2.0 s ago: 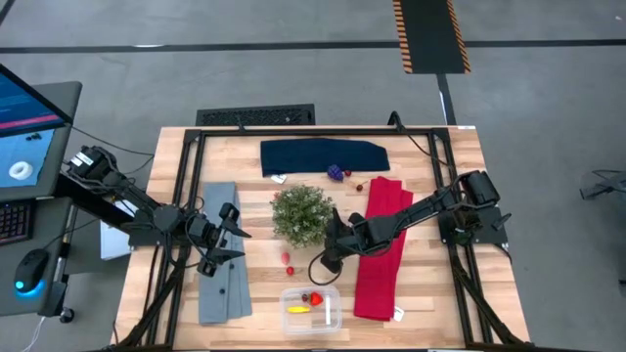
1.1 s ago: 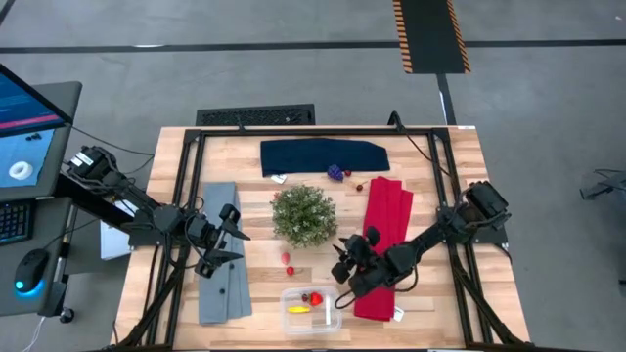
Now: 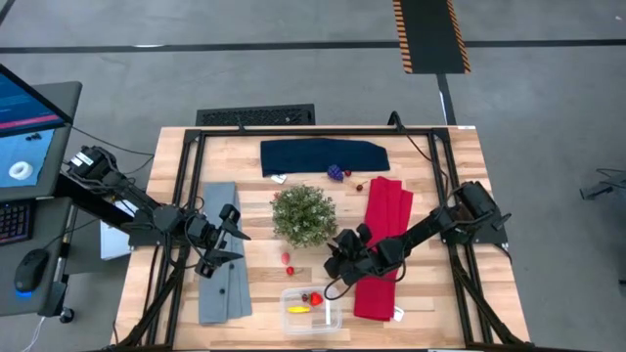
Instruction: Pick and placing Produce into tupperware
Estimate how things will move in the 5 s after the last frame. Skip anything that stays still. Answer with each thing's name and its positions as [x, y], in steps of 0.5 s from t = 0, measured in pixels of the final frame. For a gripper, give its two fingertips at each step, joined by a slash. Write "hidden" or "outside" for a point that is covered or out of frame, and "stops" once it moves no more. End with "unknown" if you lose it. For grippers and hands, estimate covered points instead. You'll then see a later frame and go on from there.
robot's right gripper: [327, 244]/[333, 238] [331, 242]/[335, 237] [334, 242]/[338, 232] [342, 236]/[345, 228] [367, 221]/[369, 214] [359, 234]/[358, 227] [340, 217]/[338, 210] [340, 222]/[339, 216] [338, 220]/[336, 215] [337, 230]/[335, 224] [339, 226]/[337, 220]

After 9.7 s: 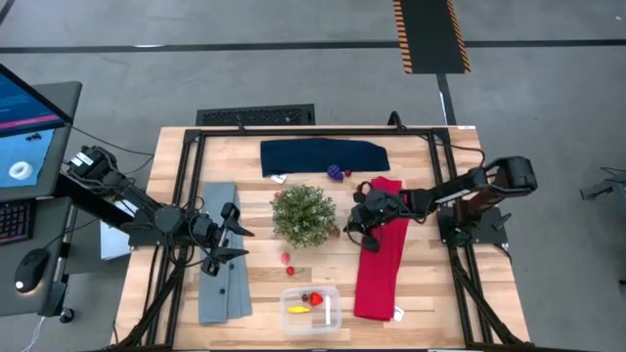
red strawberry with green top: [334, 232] [341, 257] [329, 292] [324, 306] stops
robot's left gripper: [254, 236]/[249, 252] [253, 236]/[248, 251] [253, 234]/[248, 249] [253, 234]/[249, 250] [253, 234]/[248, 250] [254, 233]/[249, 248] [254, 231]/[250, 245] [255, 222]/[253, 237] [255, 223]/[253, 237] [247, 214]/[248, 227] [249, 232]/[250, 243]
robot's right gripper: [343, 231]/[343, 231] [352, 255]/[352, 255] [340, 290]/[339, 290] [331, 309]/[331, 309] [331, 309]/[329, 305] [334, 275]/[333, 271] [352, 209]/[352, 206] [352, 197]/[352, 193] [369, 205]/[369, 201] [395, 235]/[393, 231] [384, 234]/[382, 231]

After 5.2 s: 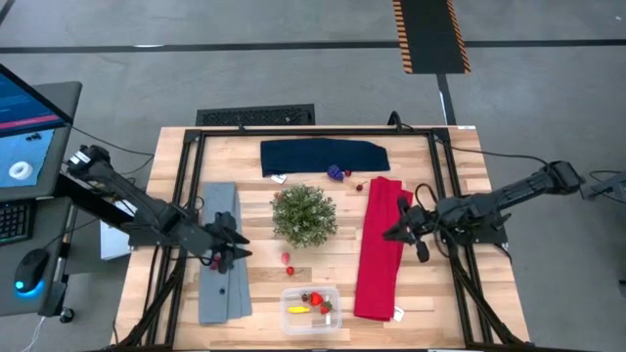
robot's left gripper: [250, 244]/[252, 254] [235, 252]/[241, 261] [228, 256]/[235, 263] [227, 263]/[234, 271] [229, 262]/[235, 270] [231, 266]/[233, 268] [234, 270]/[234, 270] [239, 267]/[239, 267] [252, 267]/[252, 267] [243, 266]/[248, 269] [238, 267]/[242, 272]

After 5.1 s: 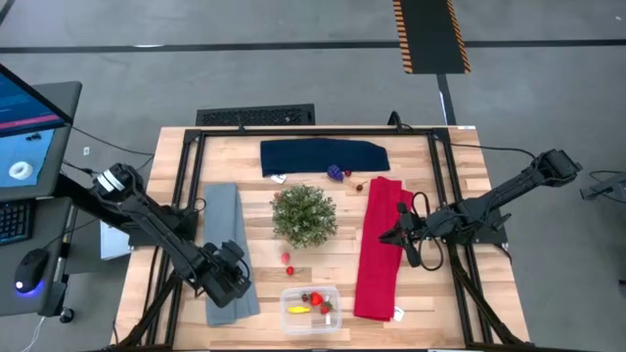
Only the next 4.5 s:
robot's left gripper: [235, 268]/[240, 273] [234, 264]/[238, 269] [233, 265]/[238, 269] [236, 267]/[237, 269] [237, 268]/[237, 268] [239, 262]/[239, 262] [243, 250]/[248, 256] stops

